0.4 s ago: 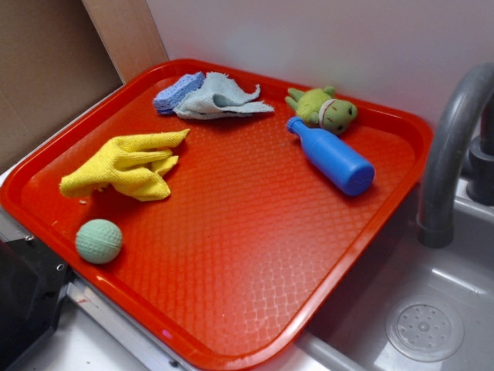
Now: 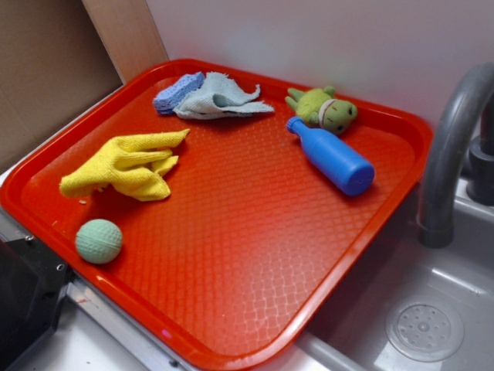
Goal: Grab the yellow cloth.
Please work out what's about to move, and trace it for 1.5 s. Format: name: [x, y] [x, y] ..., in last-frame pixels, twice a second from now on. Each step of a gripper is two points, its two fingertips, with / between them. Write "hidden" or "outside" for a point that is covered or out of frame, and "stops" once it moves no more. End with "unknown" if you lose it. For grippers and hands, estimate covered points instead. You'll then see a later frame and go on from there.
yellow cloth: [127, 165] [126, 167] [125, 173] [113, 171]
robot's right gripper: outside [78, 77]/[117, 93] [126, 163]/[160, 187] [111, 156]/[131, 167]

